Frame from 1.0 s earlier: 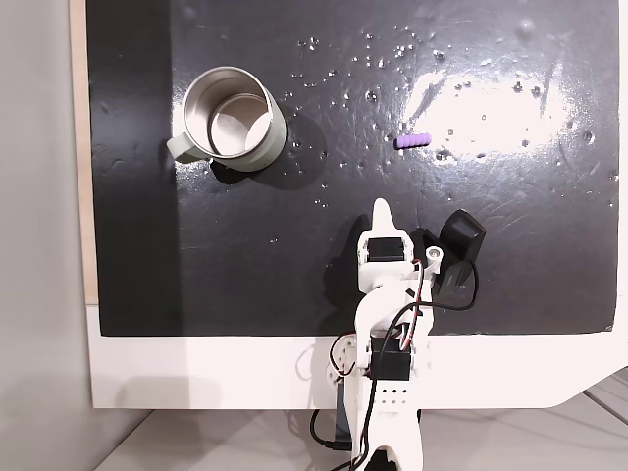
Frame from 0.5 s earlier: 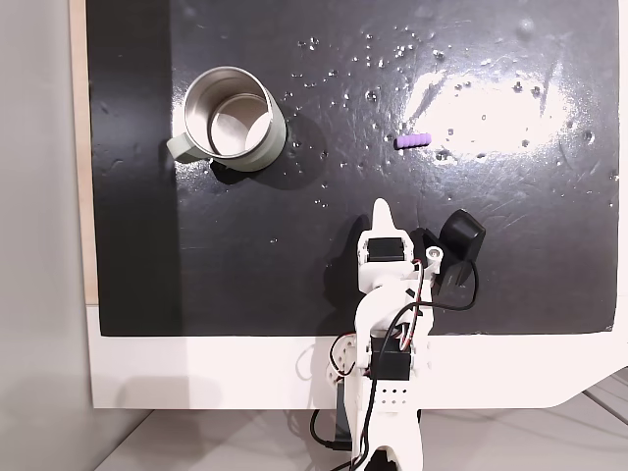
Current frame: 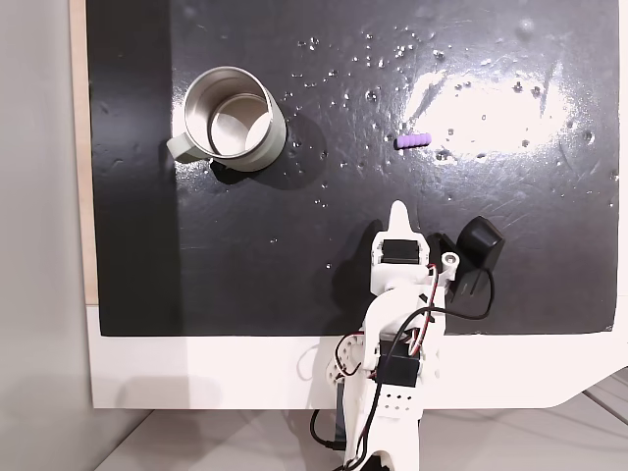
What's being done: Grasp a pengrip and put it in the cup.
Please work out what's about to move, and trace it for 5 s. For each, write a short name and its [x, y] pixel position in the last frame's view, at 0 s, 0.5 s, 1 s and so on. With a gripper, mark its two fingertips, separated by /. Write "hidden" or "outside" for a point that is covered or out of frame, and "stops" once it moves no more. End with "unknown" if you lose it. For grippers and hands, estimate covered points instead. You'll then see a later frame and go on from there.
gripper: [407, 204]/[407, 204] [411, 191]/[413, 179] [422, 162]/[425, 139] [441, 151]/[446, 126] [431, 147]/[434, 123] [419, 144]/[421, 120] [417, 143]/[417, 142] [420, 129]/[420, 128] [367, 99]/[367, 98] [296, 85]/[295, 84] [242, 98]/[242, 97]

